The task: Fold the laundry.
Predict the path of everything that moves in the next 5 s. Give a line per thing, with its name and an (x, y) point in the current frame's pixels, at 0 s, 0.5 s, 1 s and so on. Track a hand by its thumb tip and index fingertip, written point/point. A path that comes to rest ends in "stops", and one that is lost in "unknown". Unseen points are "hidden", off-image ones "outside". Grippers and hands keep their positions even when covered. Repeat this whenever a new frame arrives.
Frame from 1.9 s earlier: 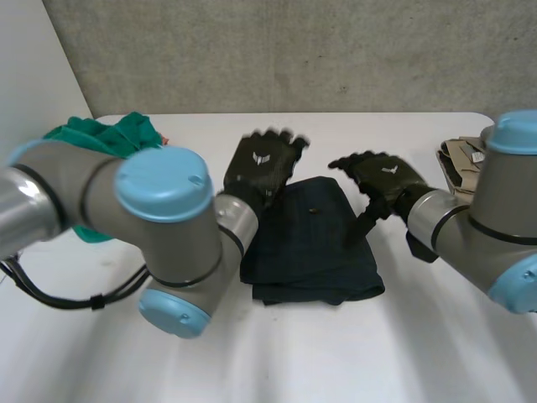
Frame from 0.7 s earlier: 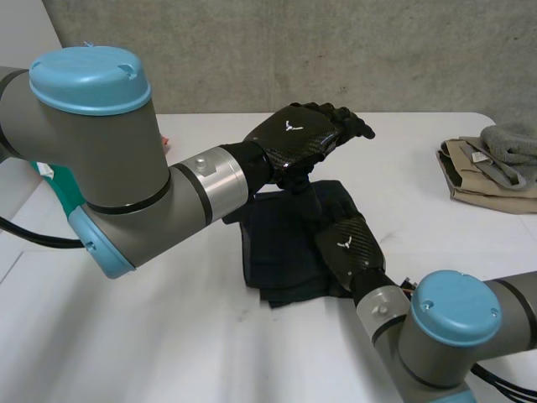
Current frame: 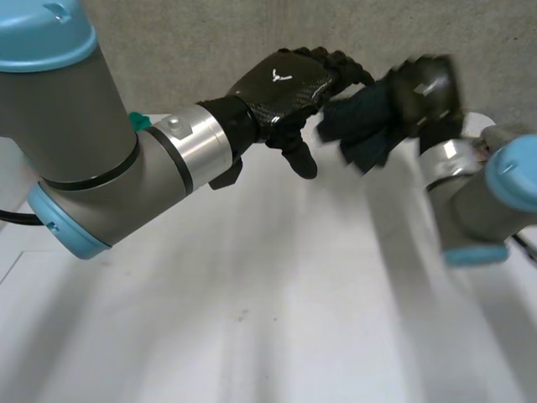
dark navy shorts: (382, 120) (504, 110) (512, 153) stops
green towel: (102, 164) (102, 164) (102, 164) (104, 156) (106, 144) (109, 131) (218, 198) (297, 249) (291, 247) (288, 189) (286, 118)
left robot hand: (311, 175)/(373, 83) (315, 181)/(376, 87) (328, 191)/(395, 94) (285, 175)/(341, 88) (198, 146)/(231, 80) (111, 117)/(121, 72) (202, 186)/(210, 143) (277, 238)/(289, 195) (261, 225)/(279, 188) (224, 154)/(239, 129) (181, 68)/(193, 57)
right robot hand: (403, 130)/(387, 84) outside outside outside outside (417, 238)/(385, 164) (426, 236)/(401, 158) (410, 242)/(394, 170) (354, 265)/(348, 209) (375, 198)/(370, 152) (415, 110)/(409, 70)

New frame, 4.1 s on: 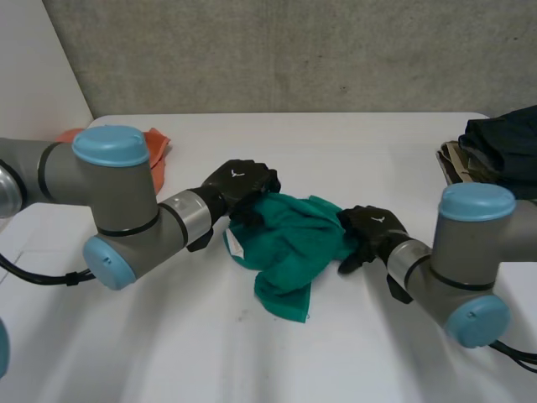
green towel: (290, 247) (288, 175) (285, 103) (290, 114) (303, 212) (307, 217) (322, 219) (324, 149) (288, 146) (264, 208) (266, 206)
left robot hand: (258, 222)/(277, 186) (216, 137)/(230, 115) (173, 51)/(183, 43) (180, 88)/(193, 72) (240, 249)/(262, 204) (239, 261)/(264, 211) (224, 244)/(247, 195) (191, 124)/(206, 86) (188, 145)/(204, 104) (189, 263)/(210, 211) (149, 268)/(168, 226)
right robot hand: (342, 269)/(339, 217) (383, 181)/(378, 135) (423, 92)/(416, 53) (441, 108)/(427, 75) (417, 235)/(392, 202) (376, 236)/(346, 202) (399, 226)/(365, 192) (440, 115)/(416, 86) (411, 125)/(395, 92) (388, 223)/(367, 184) (404, 217)/(388, 179)

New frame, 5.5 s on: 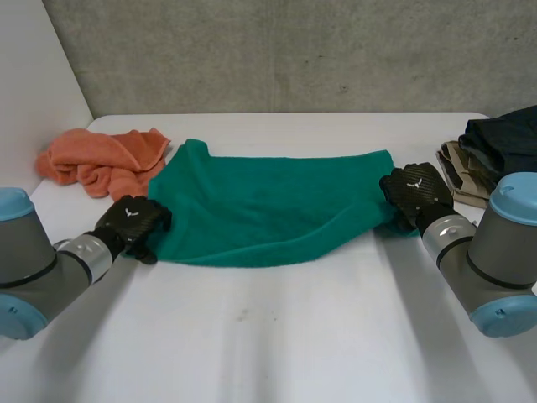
green towel: (266, 206) (266, 206) (266, 206) (266, 206) (266, 206) (266, 206) (271, 206) (294, 210) (294, 215) (299, 214) (296, 202)
left robot hand: (152, 259)/(168, 225) (165, 231)/(178, 206) (170, 241)/(184, 214) (174, 251)/(190, 222) (178, 256)/(195, 227) (182, 257)/(198, 229) (183, 245)/(197, 216) (161, 199)/(177, 139) (217, 282)/(232, 249) (221, 252)/(228, 232) (188, 207)/(197, 186)
right robot hand: (400, 225)/(383, 186) (401, 228)/(383, 188) (400, 230)/(382, 189) (400, 231)/(382, 191) (400, 229)/(383, 189) (401, 225)/(384, 185) (406, 218)/(389, 180) (428, 182)/(409, 154) (413, 201)/(398, 175) (411, 210)/(395, 183) (417, 189)/(400, 163)

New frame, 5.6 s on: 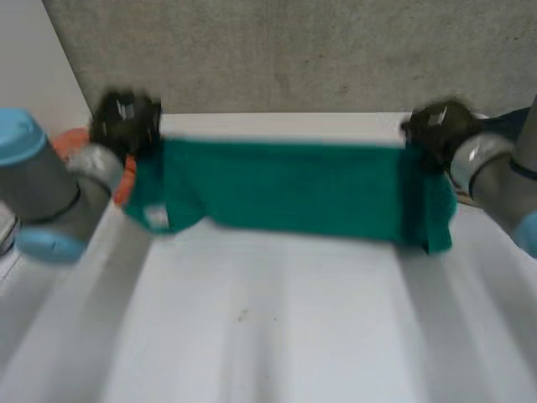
green towel: (292, 188) (281, 98) (299, 218) (299, 218) (298, 207) (298, 210) (298, 210) (300, 212) (302, 194) (294, 229) (292, 219)
left robot hand: (149, 153)/(159, 130) (136, 113)/(144, 91) (161, 218)/(167, 194) (162, 222)/(168, 198) (151, 247)/(156, 225) (148, 264)/(156, 238) (149, 262)/(160, 237) (165, 249)/(175, 226) (96, 168)/(106, 144) (125, 227)/(135, 206) (156, 187)/(174, 136)
right robot hand: (424, 164)/(406, 139) (409, 123)/(397, 95) (416, 223)/(394, 173) (413, 264)/(391, 232) (460, 224)/(444, 196) (466, 227)/(454, 198) (465, 230)/(452, 202) (459, 238)/(446, 209) (498, 215)/(477, 188) (491, 229)/(469, 203) (452, 212)/(433, 162)

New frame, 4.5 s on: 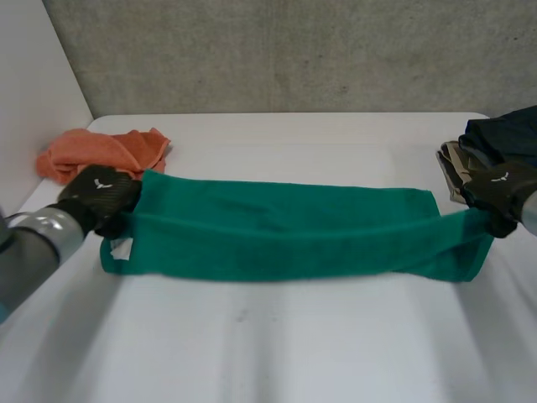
green towel: (294, 229) (292, 219) (292, 217) (357, 228) (312, 221) (292, 234) (291, 234) (290, 234) (291, 234) (305, 238) (277, 243)
left robot hand: (125, 227)/(135, 206) (156, 187)/(174, 136) (163, 198)/(184, 131) (159, 203)/(180, 133) (142, 212)/(160, 136) (164, 212)/(185, 137) (241, 237)/(270, 168) (224, 222)/(245, 162) (262, 234)/(279, 171) (194, 225)/(207, 161) (190, 217)/(201, 141)
right robot hand: (491, 229)/(469, 203) (452, 212)/(433, 162) (442, 258)/(422, 201) (535, 228)/(520, 200) (284, 195)/(264, 174) (319, 242)/(278, 180) (354, 267)/(323, 204) (364, 269)/(345, 219) (368, 267)/(347, 224) (394, 263)/(373, 224) (228, 261)/(208, 234)

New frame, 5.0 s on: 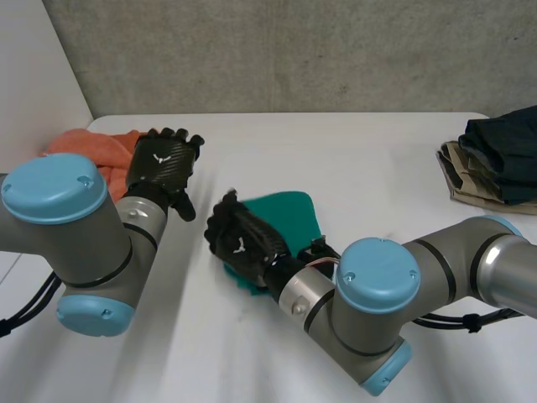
dark navy shorts: (512, 154) (512, 154) (512, 154) (512, 154) (512, 154) (512, 154) (511, 157) (510, 162) (509, 166) stops
green towel: (277, 243) (280, 242) (273, 243) (268, 244) (268, 229) (356, 140) (492, 49) (503, 93) (511, 128) stops
left robot hand: (190, 217)/(201, 141) (256, 226)/(272, 151) (269, 212)/(300, 136) (282, 214)/(327, 136) (279, 211)/(326, 135) (269, 191)/(315, 114) (275, 179)/(322, 90) (301, 185)/(356, 88) (276, 176)/(327, 78) (93, 136)/(106, 63) (105, 185)/(117, 139)
right robot hand: (228, 261)/(208, 234) (321, 237)/(305, 164) (312, 279)/(284, 207) (301, 298)/(269, 233) (296, 256)/(266, 211) (389, 156)/(366, 125) (531, 52)/(518, 25) outside outside (396, 187)/(364, 106) (386, 264)/(352, 193)

